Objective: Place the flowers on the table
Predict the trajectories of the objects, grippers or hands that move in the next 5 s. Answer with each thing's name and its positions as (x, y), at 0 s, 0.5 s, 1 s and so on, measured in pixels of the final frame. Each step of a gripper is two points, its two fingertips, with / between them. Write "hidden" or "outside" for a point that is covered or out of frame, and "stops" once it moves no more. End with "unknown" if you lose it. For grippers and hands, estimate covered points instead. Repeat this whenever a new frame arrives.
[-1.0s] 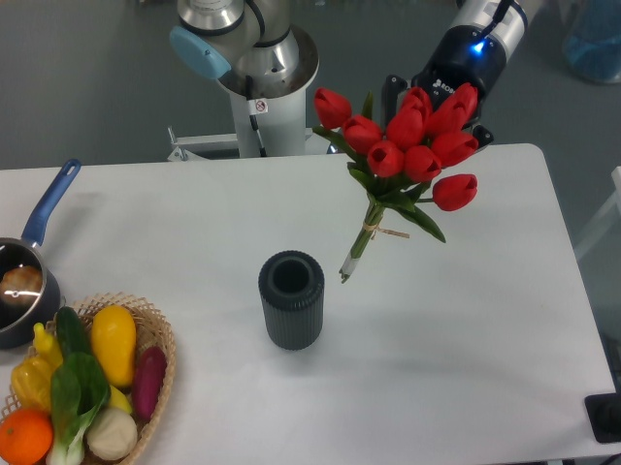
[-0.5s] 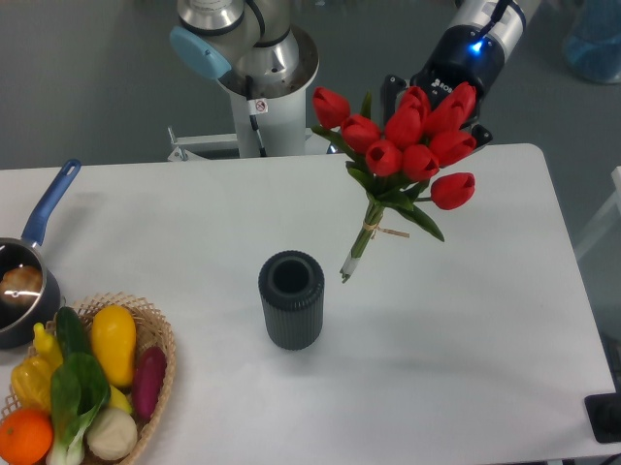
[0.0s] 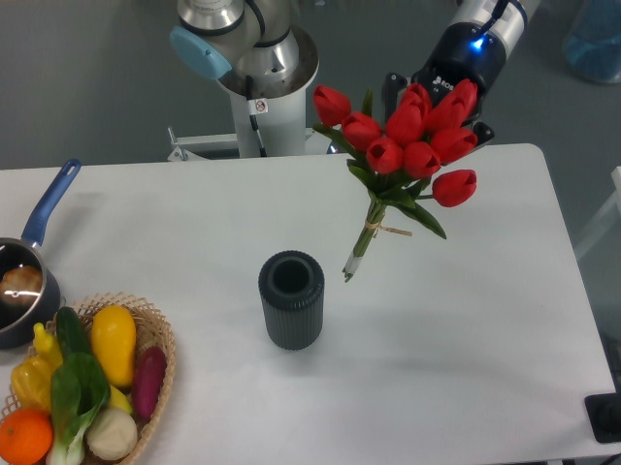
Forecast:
red tulip bouquet: (400, 157) (407, 170) (411, 212) (419, 250) (435, 258) (437, 272) (428, 280) (416, 285) (403, 288) (390, 294) (394, 301)
gripper: (406, 185)/(385, 173) (420, 193)/(398, 183) (433, 223)/(412, 215) (446, 252)/(428, 244) (472, 248)/(454, 241) (470, 256)/(453, 249) (459, 267)/(443, 259) (450, 264)/(434, 256) (436, 263)/(421, 254) (417, 276)/(403, 267) (419, 288)/(404, 278)

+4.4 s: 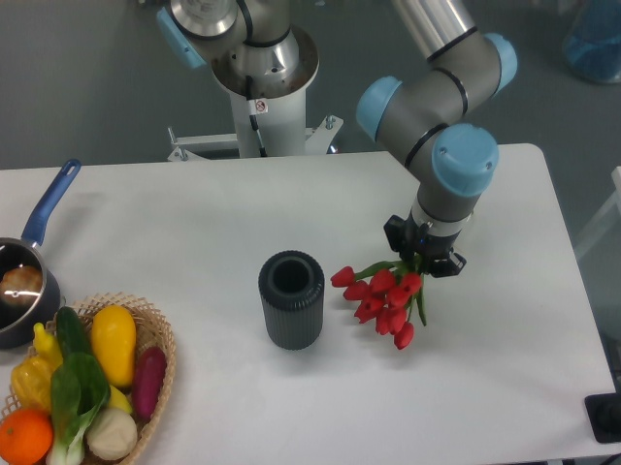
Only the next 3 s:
red tulip bouquet: (390, 294) (394, 300) (398, 307) stops
gripper: (420, 274)/(405, 265) (419, 288)/(404, 278) (423, 291)/(405, 279) (434, 295)/(404, 275) (467, 282)/(417, 255) (478, 262)/(422, 237) (473, 245)/(413, 221)

